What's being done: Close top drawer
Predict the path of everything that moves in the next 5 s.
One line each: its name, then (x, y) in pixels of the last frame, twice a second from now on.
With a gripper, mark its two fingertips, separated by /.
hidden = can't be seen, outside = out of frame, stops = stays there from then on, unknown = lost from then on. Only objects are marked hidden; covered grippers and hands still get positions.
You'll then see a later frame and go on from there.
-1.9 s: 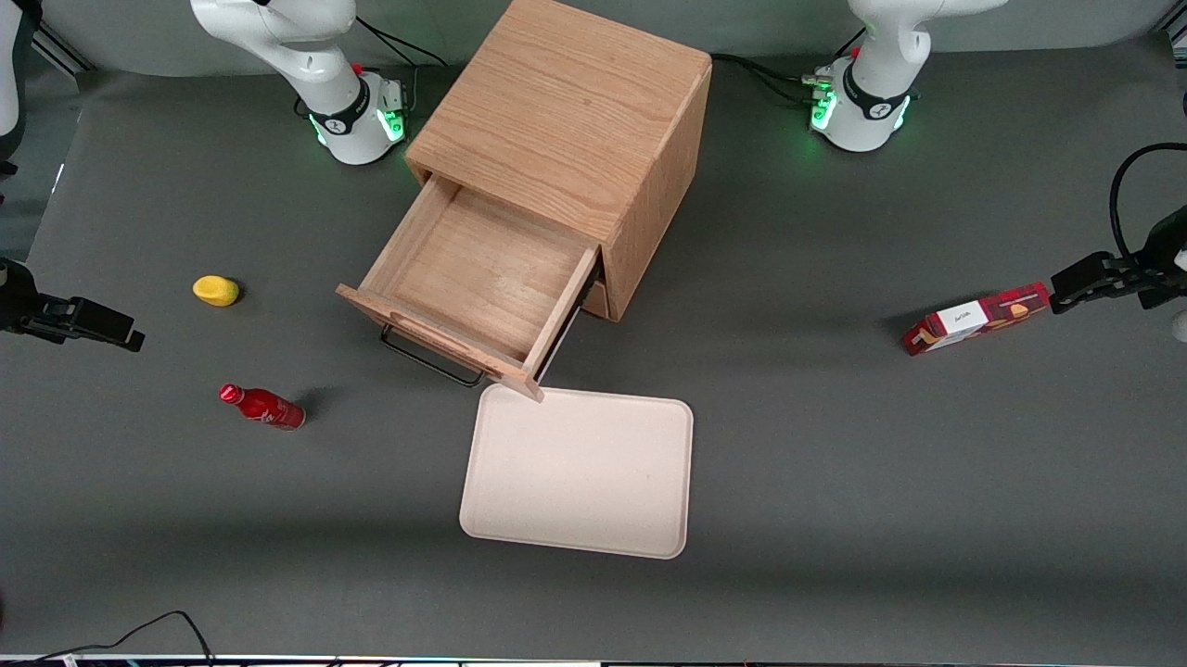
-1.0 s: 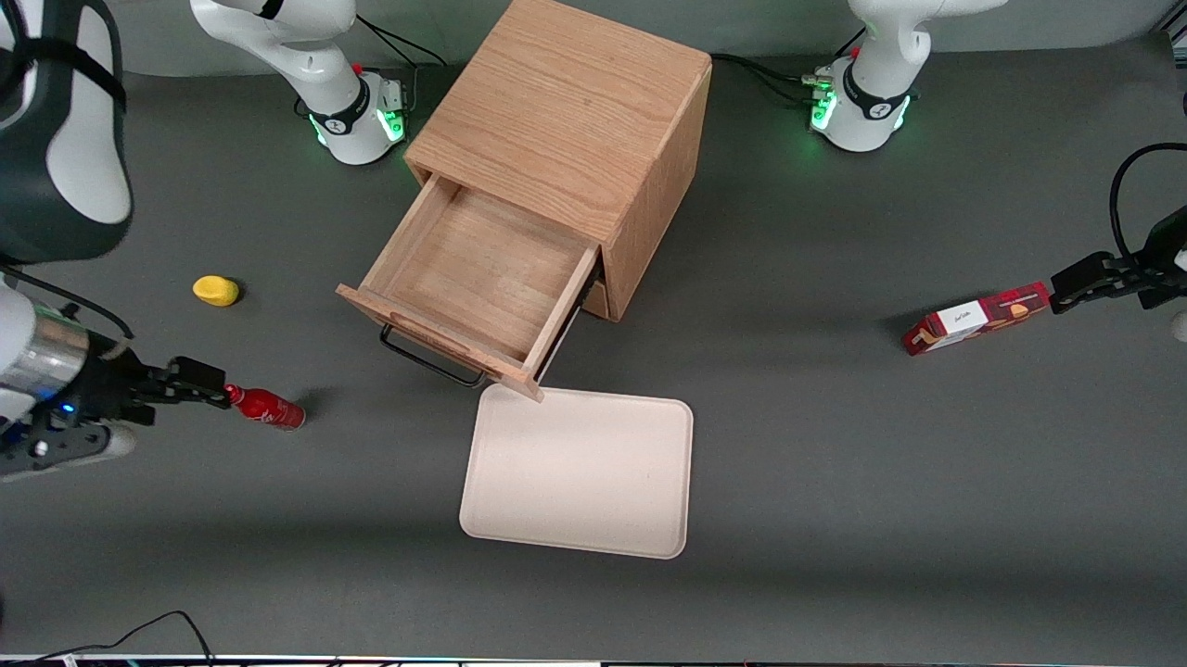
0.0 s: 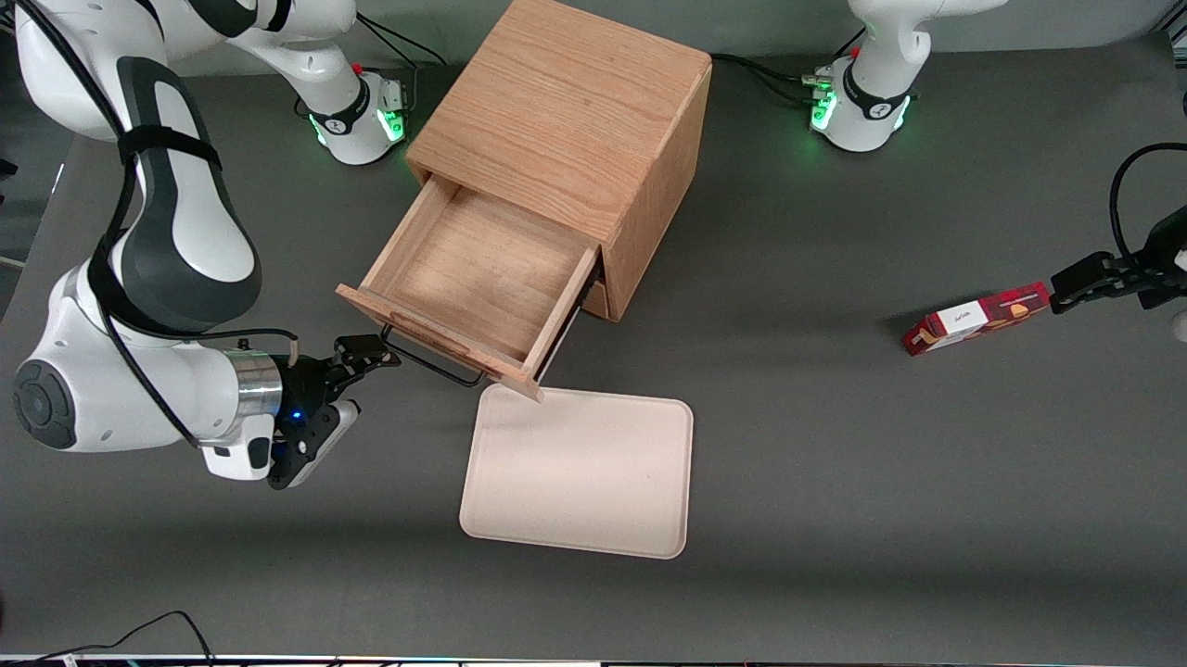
wooden top drawer: (482, 280) (482, 280) (482, 280) (482, 280) (484, 278) (489, 270) (495, 259) (501, 249) (510, 234) (519, 218) (528, 204)
gripper: (359, 405)/(396, 361) (382, 403)/(415, 358) (394, 401)/(425, 356) (405, 399)/(436, 353) (406, 398)/(436, 353) (417, 394)/(446, 349) (428, 384)/(456, 338) (440, 368)/(467, 321) (451, 349)/(478, 302) (459, 332)/(486, 285) (467, 315)/(495, 269)

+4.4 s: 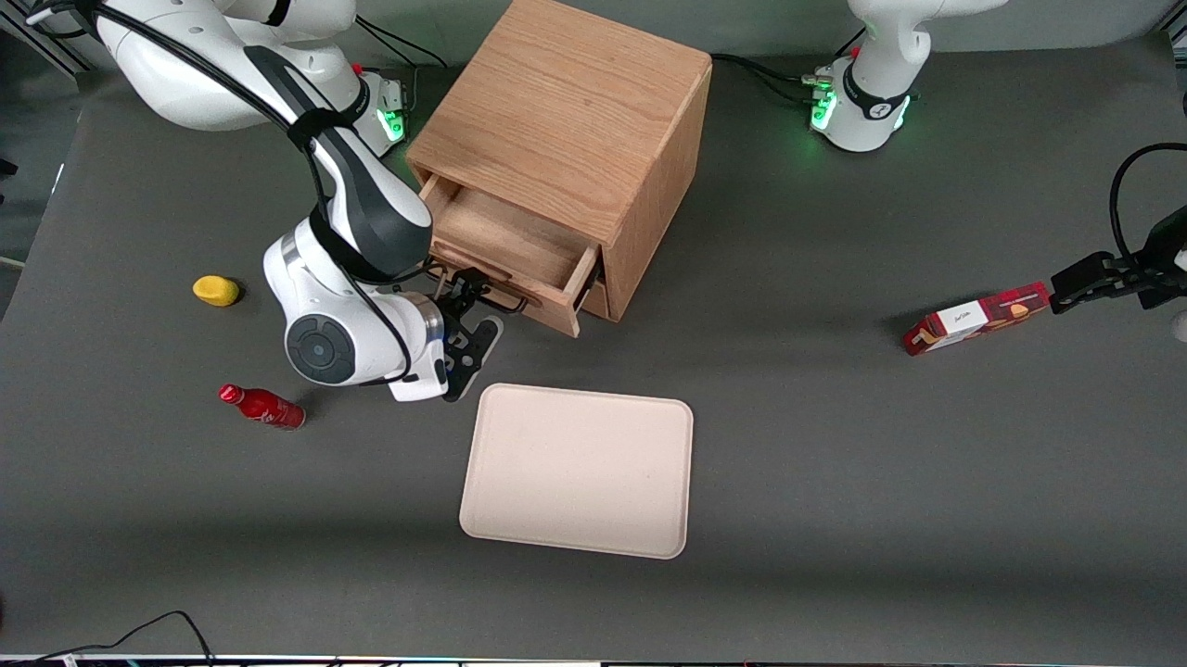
wooden top drawer: (517, 221) (526, 206) (534, 194) (541, 182) stops
gripper: (458, 336)/(485, 289) (465, 318)/(492, 272) (478, 296)/(507, 251) (485, 283)/(515, 238) (487, 280)/(517, 236) (487, 281)/(517, 236) (481, 286)/(513, 239) (436, 305)/(473, 258) (298, 309)/(351, 268) (107, 296)/(180, 277) (16, 311)/(91, 318)

